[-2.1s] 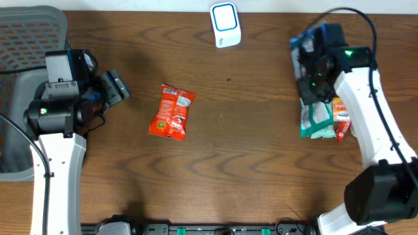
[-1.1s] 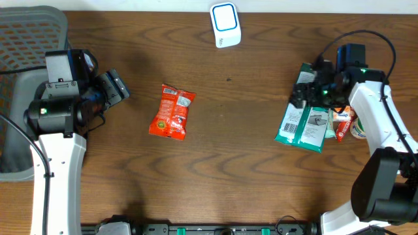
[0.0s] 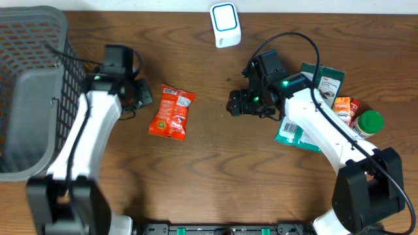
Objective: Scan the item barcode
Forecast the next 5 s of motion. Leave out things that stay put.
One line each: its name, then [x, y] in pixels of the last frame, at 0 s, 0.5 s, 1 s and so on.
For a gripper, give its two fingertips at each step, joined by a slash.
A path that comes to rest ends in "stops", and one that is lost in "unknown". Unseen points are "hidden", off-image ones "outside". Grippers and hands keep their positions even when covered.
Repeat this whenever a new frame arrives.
red snack packet: [172, 112] [174, 112] [179, 112] [184, 113] [186, 113] [197, 114] [198, 114] [198, 115] [206, 118] [218, 121] [221, 123]
robot's left gripper: [138, 99]/[140, 99] [152, 116]/[154, 115] [181, 135]/[184, 134] [158, 89]/[161, 89] [155, 101]/[158, 101] [180, 129]/[183, 128] [188, 118]/[191, 118] [167, 101]/[171, 101] [186, 116]/[189, 116] [200, 121]/[204, 122] [202, 111]/[206, 112]
robot's right gripper: [228, 108]/[251, 108] [234, 109]/[259, 109] [236, 111]/[262, 111] [236, 112]/[263, 112] [236, 112]/[263, 112] [239, 116]/[265, 116] [249, 113]/[275, 116] [247, 113]/[273, 116] [247, 121]/[271, 124] [240, 124]/[261, 128] [235, 120]/[252, 124]

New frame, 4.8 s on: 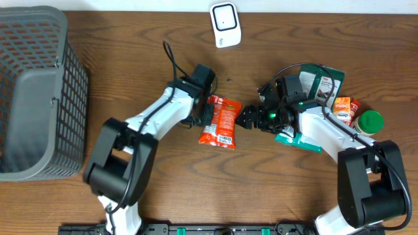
red snack packet: [220, 122] [221, 123] [223, 124] [226, 123] [226, 123] [228, 124] [228, 124] [228, 124] [227, 124] [236, 117] [249, 103]
robot's left gripper: [199, 119]/[203, 120] [203, 117]/[207, 118] [203, 126]/[207, 127] [203, 122]/[208, 124] [210, 108]/[216, 109] [214, 126]/[219, 127] [212, 126]/[217, 127] [209, 126]/[214, 127] [209, 125]/[214, 126] [196, 103]/[209, 105] [155, 91]/[174, 88]
robot's right gripper: [236, 121]/[254, 125] [233, 121]/[250, 126] [226, 122]/[243, 127] [223, 123]/[238, 127] [231, 118]/[247, 123] [235, 118]/[250, 124] [231, 121]/[243, 126] [227, 121]/[237, 124] [225, 124]/[230, 126] [232, 122]/[232, 122] [249, 110]/[249, 110]

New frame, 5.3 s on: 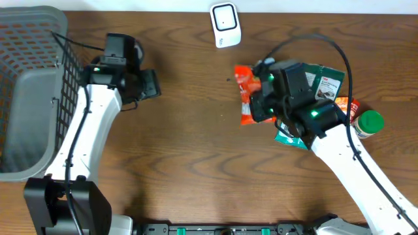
red snack packet: [254, 94] [242, 90] [236, 52] [227, 30] [217, 14] [214, 9] [217, 9] [221, 7] [225, 5] [246, 22] [272, 44]
robot's left gripper: [137, 92]/[156, 87] [126, 98]/[151, 90] stops
robot's right gripper: [252, 97]/[252, 97] [240, 94]/[240, 94] [238, 59]/[239, 58] [224, 6]/[225, 6] outside [213, 19]/[213, 18] [212, 8]/[212, 7] [220, 5]/[220, 5] [222, 2]/[222, 1] [234, 5]/[234, 5] [276, 47]/[276, 47]

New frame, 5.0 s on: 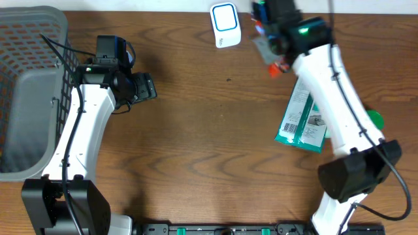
red snack packet: [272, 44] [321, 93] [319, 107] stops
robot's right gripper: [276, 47]/[276, 47] [321, 87]/[321, 87] [311, 103]/[335, 104] [310, 94]/[343, 95] [311, 87]/[345, 88] [311, 87]/[345, 88] [311, 86]/[345, 88] [327, 75]/[370, 75] [355, 95]/[411, 96] [379, 157]/outside [359, 162]/[417, 164]

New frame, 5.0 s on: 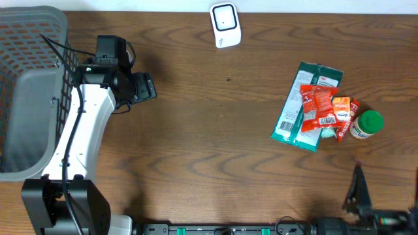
robot's left gripper: [125, 98]/[151, 90] [125, 98]/[151, 90] [125, 98]/[151, 90] [125, 98]/[151, 90] [125, 98]/[151, 90] [123, 96]/[150, 88] [90, 95]/[124, 87] [91, 147]/[124, 140] [77, 128]/[109, 128] [97, 123]/[122, 123] [112, 131]/[136, 127]
robot's right gripper: [359, 162]/[417, 164] [332, 122]/[379, 120] [308, 127]/[344, 127] [303, 133]/[336, 133] stops

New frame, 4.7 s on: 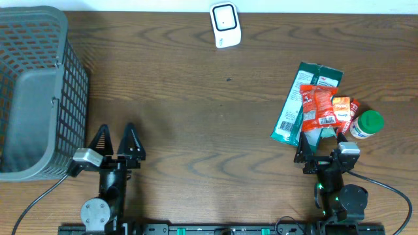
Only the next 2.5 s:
robot's left gripper: [105, 125]/[128, 123] [113, 135]/[139, 131] stops

